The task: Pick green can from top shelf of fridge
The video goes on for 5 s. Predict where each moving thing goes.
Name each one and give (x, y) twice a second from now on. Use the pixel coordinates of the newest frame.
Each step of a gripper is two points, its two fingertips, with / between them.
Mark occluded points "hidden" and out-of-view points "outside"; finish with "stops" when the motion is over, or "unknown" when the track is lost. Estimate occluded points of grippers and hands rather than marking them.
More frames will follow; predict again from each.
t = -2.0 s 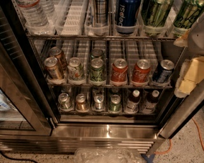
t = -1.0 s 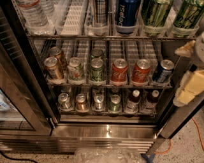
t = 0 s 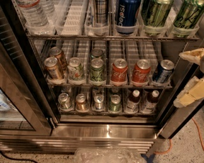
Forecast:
robot gripper: (176, 105)/(180, 54) (171, 104)/(179, 59) (166, 104)/(178, 65) (164, 101)/(177, 57) (163, 100)/(176, 54) (150, 96)/(171, 54) (132, 92)/(164, 54) (125, 87)/(164, 54) (120, 83)/(160, 49) (120, 82)/(166, 54) (136, 77)/(189, 58)

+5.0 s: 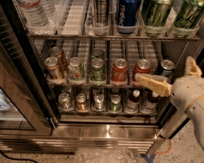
robot gripper: (136, 77)/(189, 58) (140, 70)/(195, 55) (144, 64)/(200, 52) (146, 60)/(203, 50) (149, 55)/(203, 46) (152, 49)/(203, 41) (151, 47)/(203, 39) (146, 42)/(203, 32) (147, 38)/(201, 27) (154, 34)/(195, 25) (156, 34)/(194, 25)

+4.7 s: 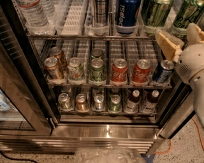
robot gripper: (158, 33)/(191, 25) (154, 34)/(195, 25) (154, 33)/(198, 23) (156, 31)/(200, 21) (158, 28)/(203, 20) (165, 23)/(203, 16) (171, 18)/(203, 11) (170, 15)/(203, 8) (169, 14)/(203, 7) (168, 13)/(203, 6) (169, 11)/(202, 7)

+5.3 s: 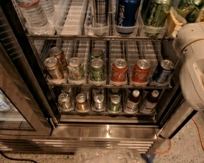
green LaCroix can: (188, 15) (188, 15) (188, 15) (188, 15) (189, 15) (191, 15) (192, 14) (192, 8) (194, 7) (194, 14) (193, 16)
robot gripper: (171, 10)/(199, 8) (172, 10)/(198, 9) (172, 10)/(198, 9) (173, 9)/(199, 8) (174, 9)/(200, 8) (176, 10)/(202, 9) (177, 8)/(203, 7) (178, 2)/(203, 2) (182, 0)/(203, 0) (182, 13)/(203, 8) (181, 17)/(203, 11)

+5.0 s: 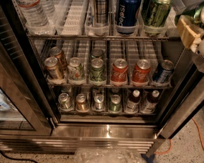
green LaCroix can: (193, 16) (195, 12) (198, 8) (193, 22) (190, 27) (186, 33) (178, 48) (174, 51) (168, 60) (163, 70) (154, 85)
robot gripper: (181, 17)/(203, 11) (183, 11)/(203, 5) (186, 7)/(203, 1) (180, 25)/(202, 14) (177, 32)/(199, 19) (171, 38)/(193, 24) (160, 56)/(180, 39) (156, 60)/(175, 41) (151, 70)/(170, 48) (146, 79)/(165, 55) (138, 97)/(154, 68)

